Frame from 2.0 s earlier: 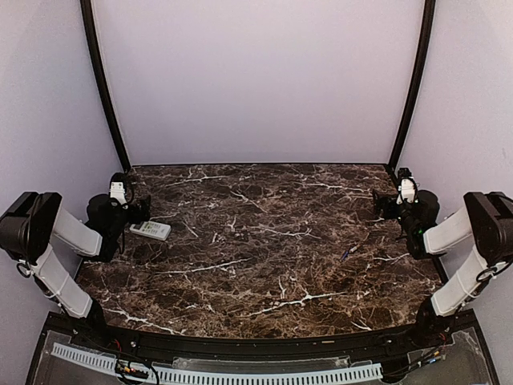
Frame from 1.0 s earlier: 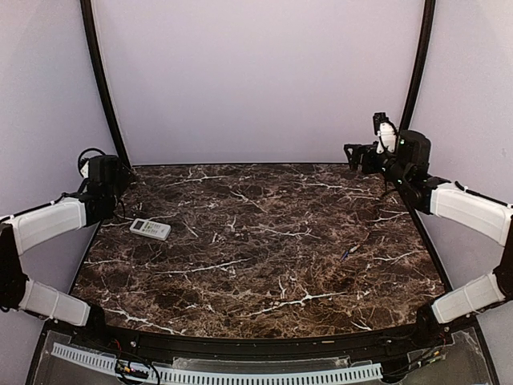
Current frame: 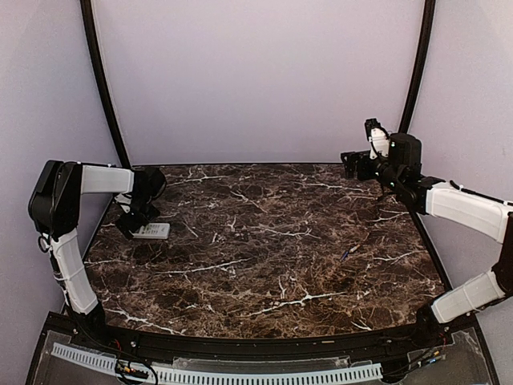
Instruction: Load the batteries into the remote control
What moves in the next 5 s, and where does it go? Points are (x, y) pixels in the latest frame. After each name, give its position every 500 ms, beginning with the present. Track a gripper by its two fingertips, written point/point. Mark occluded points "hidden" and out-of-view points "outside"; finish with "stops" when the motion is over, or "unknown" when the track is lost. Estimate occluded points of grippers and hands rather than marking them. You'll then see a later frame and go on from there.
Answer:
white remote control: (150, 230) (150, 230) (149, 232) (149, 232) (160, 218) (211, 175) (244, 161) (255, 168) (258, 173) (258, 177) (257, 182)
robot's left gripper: (127, 237)/(146, 221) (129, 237)/(148, 222) (138, 241)/(154, 225) (142, 241)/(152, 229) (147, 227)/(161, 217) (206, 159)/(223, 161) (253, 157)/(260, 178) (258, 162)/(263, 186) (237, 148)/(251, 175) (220, 164)/(239, 174) (236, 172)/(250, 180)
robot's right gripper: (342, 155)/(370, 151) (349, 161)/(377, 157) (363, 155)/(392, 152) (359, 159)/(388, 156) (344, 157)/(368, 149) (318, 152)/(323, 130) (281, 161)/(273, 132) (255, 166)/(249, 147) (256, 154)/(263, 140) (257, 205)/(269, 188) (243, 182)/(258, 163)

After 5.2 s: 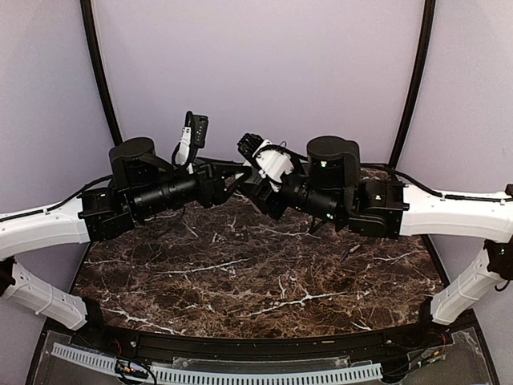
white remote control: (256, 184) hidden hidden (238, 176) (235, 168) (235, 169) (239, 169) (244, 179) (248, 192) (248, 198) (242, 190)
white battery cover: hidden hidden hidden (257, 190) (258, 181) (258, 181) (264, 179) (270, 186) (276, 196) (276, 201) (271, 190)
robot's left gripper: (236, 165)/(249, 170) (239, 176)/(249, 179) (240, 180)/(244, 181) (218, 157)/(221, 158) (216, 155)/(218, 156) (216, 155)/(218, 155) (218, 160)/(228, 171) (185, 149)/(199, 190) (219, 170)/(224, 218) (234, 185)/(236, 215) (227, 178)/(231, 209)
robot's right gripper: (236, 184)/(251, 164) (232, 195)/(246, 175) (231, 197)/(244, 176) (246, 200)/(271, 158) (243, 202)/(262, 162) (245, 190)/(257, 165) (253, 188)/(262, 162) (267, 205)/(269, 177) (267, 214)/(268, 187) (263, 219)/(263, 192) (264, 210)/(272, 163)

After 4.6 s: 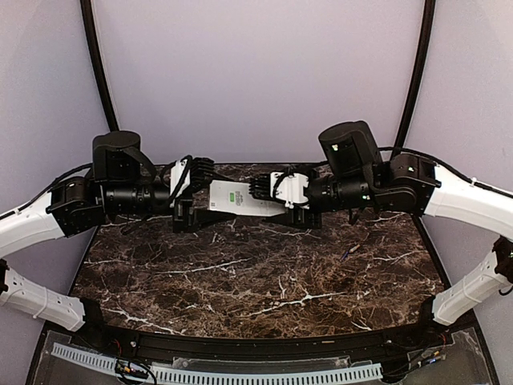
white remote control: (248, 199) (240, 187) (236, 175) (236, 174) (240, 178) (247, 190) (251, 195) (252, 195) (252, 193) (249, 196) (246, 200)
white battery cover: (275, 202) (269, 185) (268, 168) (268, 167) (271, 169) (277, 178) (279, 181) (278, 180) (277, 178) (274, 181) (272, 185)
robot's left gripper: (234, 185)/(236, 215) (224, 175)/(230, 206) (216, 161)/(225, 194) (217, 160)/(226, 193) (219, 159)/(230, 197) (231, 177)/(237, 212) (246, 198)/(248, 209) (247, 199)/(249, 205) (248, 202)/(250, 207) (245, 204)/(246, 209) (239, 208)/(241, 213)
robot's right gripper: (263, 219)/(263, 192) (272, 191)/(281, 152) (269, 169)/(265, 165) (259, 172)/(256, 172) (261, 173)/(259, 173) (272, 182)/(271, 179) (272, 193)/(271, 189) (279, 202)/(278, 165) (270, 187)/(274, 158) (269, 187)/(269, 178) (276, 188)/(276, 179)

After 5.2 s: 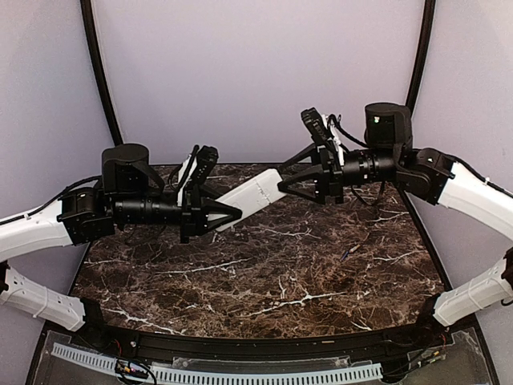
white remote control: (247, 200) (247, 199) (247, 199) (245, 198) (241, 196) (237, 193) (228, 188) (217, 191) (213, 192) (221, 203) (229, 214)
white battery cover: (272, 185) (271, 185) (271, 184) (270, 184) (267, 183) (272, 179) (283, 181) (298, 223) (300, 229) stops
robot's left gripper: (239, 208)/(241, 213) (239, 208)/(241, 213) (239, 206)/(241, 212) (238, 205)/(240, 211) (238, 203)/(240, 209) (235, 200)/(238, 204) (223, 191)/(227, 195) (211, 197)/(215, 200) (208, 198)/(212, 201) (215, 211)/(217, 215) (226, 222)/(227, 226)
robot's right gripper: (280, 186)/(280, 170) (284, 185)/(284, 174) (281, 187)/(280, 179) (278, 187)/(278, 183) (274, 190)/(274, 188) (273, 190)/(273, 189) (278, 183)/(278, 183) (298, 225)/(298, 225) (302, 240)/(302, 240) (288, 194)/(294, 179) (249, 241)/(244, 190)

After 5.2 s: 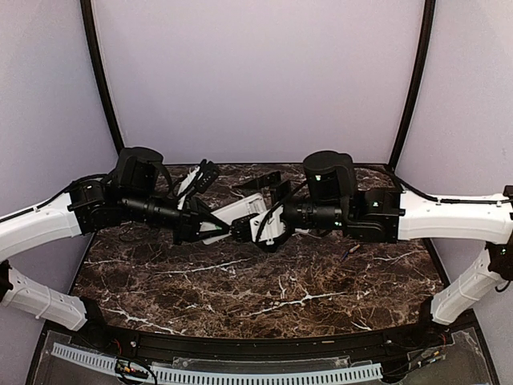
white remote control: (232, 218) (232, 219) (245, 230) (262, 264) (264, 286) stops
robot's left gripper: (227, 225)/(228, 229) (227, 225)/(229, 229) (219, 211)/(231, 232) (187, 179)/(211, 200) (184, 185)/(209, 207) (183, 186)/(208, 208) (181, 192)/(205, 216) (170, 197)/(195, 221) (169, 199)/(194, 222) (173, 201)/(198, 225) (175, 202)/(199, 226)
robot's right gripper: (240, 233)/(233, 189) (237, 225)/(229, 203) (242, 230)/(237, 206) (269, 286)/(269, 266) (268, 299)/(268, 282) (264, 300)/(263, 278) (248, 245)/(257, 220) (313, 221)/(336, 222) (349, 242)/(364, 247) (342, 250)/(354, 254) (343, 255)/(349, 257)

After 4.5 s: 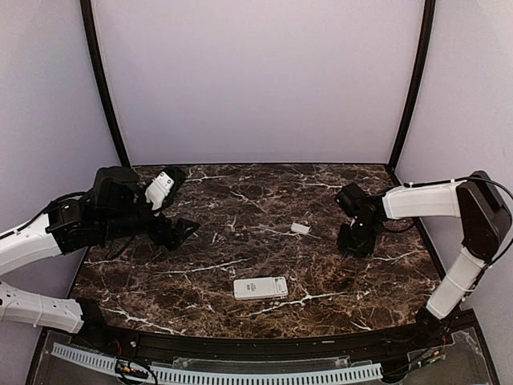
blue battery: (345, 256) hidden hidden hidden hidden hidden hidden (275, 235) (280, 226) (290, 210) (294, 205)
robot's left gripper: (173, 202)/(198, 225) (175, 202)/(199, 226) (179, 202)/(202, 227) (185, 207)/(207, 233) (184, 207)/(206, 234) (188, 209)/(208, 236) (189, 211)/(209, 239) (188, 209)/(207, 238) (191, 213)/(208, 242) (204, 223)/(216, 253) (221, 244)/(229, 277)
robot's right gripper: (342, 250)/(353, 254) (344, 256)/(348, 257) (342, 259)/(344, 260) (331, 264)/(332, 264) (320, 297)/(322, 296) (319, 299)/(326, 298) (325, 298)/(327, 298) (286, 259)/(287, 259) (276, 238)/(276, 237) (289, 219)/(290, 219) (295, 202)/(295, 202)

